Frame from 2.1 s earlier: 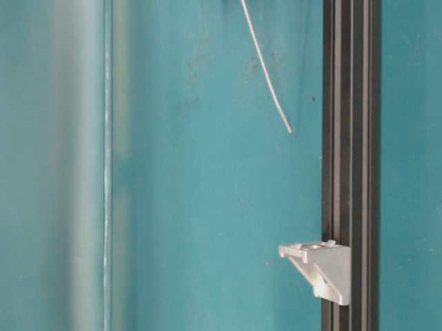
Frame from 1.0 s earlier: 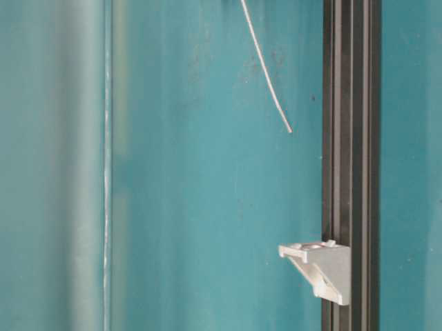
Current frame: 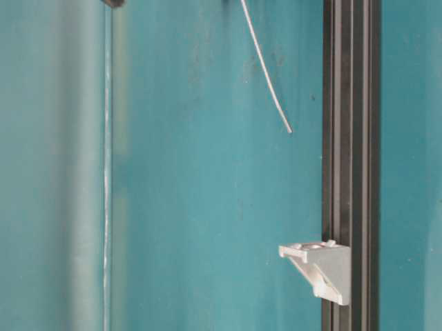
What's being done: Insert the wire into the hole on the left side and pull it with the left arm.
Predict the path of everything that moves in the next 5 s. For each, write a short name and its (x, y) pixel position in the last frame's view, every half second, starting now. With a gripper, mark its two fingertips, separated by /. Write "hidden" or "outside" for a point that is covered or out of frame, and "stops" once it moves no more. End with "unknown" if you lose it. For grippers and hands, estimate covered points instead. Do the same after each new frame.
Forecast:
thin white wire: (264, 67) (264, 67) (264, 67) (264, 67) (264, 67) (258, 67) (241, 66) (160, 63) (130, 55) (146, 56) (218, 67)
right gripper: (117, 5)/(146, 0) (169, 32)/(201, 10) (206, 50)/(242, 31) (221, 57)/(258, 40) (235, 64)/(273, 49) (251, 60)/(256, 57) (233, 57)/(239, 53) (149, 39)/(156, 35) (118, 15)/(124, 11) (137, 3)/(144, 1) (214, 18)/(222, 15)

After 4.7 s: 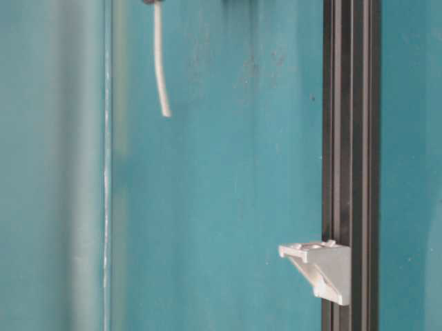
thin white wire: (158, 59) (259, 73) (301, 79) (320, 84) (328, 93) (320, 100) (316, 102) (315, 105) (318, 106) (323, 114) (324, 120)
right gripper: (151, 2)/(158, 0) (256, 29)/(265, 25) (299, 35)/(309, 32) (318, 49)/(330, 47) (325, 70)/(336, 68) (316, 84)/(327, 82) (311, 90)/(322, 88) (310, 96)/(320, 94) (312, 96)/(322, 95) (316, 110)/(326, 109) (316, 121)/(327, 120)
left gripper: outside outside (270, 323)/(280, 326) (276, 321)/(286, 324) (274, 318)/(285, 321) (274, 317)/(285, 321) (274, 317)/(285, 321) (275, 317)/(285, 321) (273, 314)/(283, 317) stops

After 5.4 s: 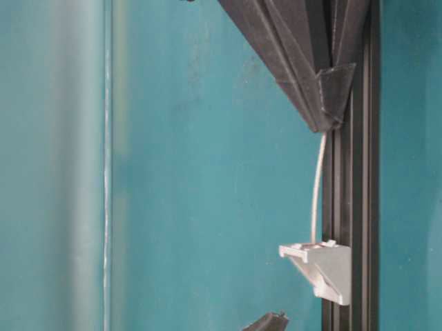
thin white wire: (325, 126) (327, 136) (330, 150) (334, 161) (339, 167) (337, 169) (331, 170) (326, 170) (326, 170) (327, 170) (330, 170)
right gripper: (317, 130)/(328, 128) (319, 148)/(329, 146) (318, 175)/(329, 173) (318, 201)/(328, 199) (319, 213)/(330, 211) (317, 219)/(327, 217) (312, 223)/(322, 221) (308, 226)/(318, 225) (308, 226)/(318, 226) (307, 225)/(321, 225) (301, 218)/(332, 223)
left gripper: (273, 314)/(283, 317) (273, 314)/(283, 317) (273, 314)/(283, 317) (274, 314)/(284, 318) (274, 314)/(285, 318) (275, 314)/(285, 318) (276, 314)/(286, 318) (280, 310)/(290, 314) (291, 291)/(301, 294) (291, 282)/(301, 286) (300, 292)/(310, 295)

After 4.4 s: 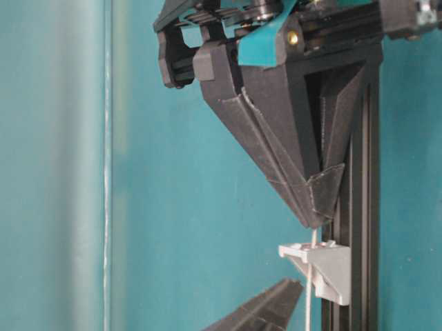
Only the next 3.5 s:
thin white wire: (326, 170) (329, 170) (332, 169) (338, 167) (352, 159) (352, 155) (352, 157) (357, 174)
right gripper: (308, 226)/(318, 226) (303, 219)/(330, 224) (297, 212)/(341, 222) (290, 206)/(349, 219) (278, 200)/(344, 213) stops
left gripper: (289, 280)/(299, 284) (298, 290)/(308, 293) (307, 299)/(317, 302) (314, 307)/(325, 310) outside outside outside outside

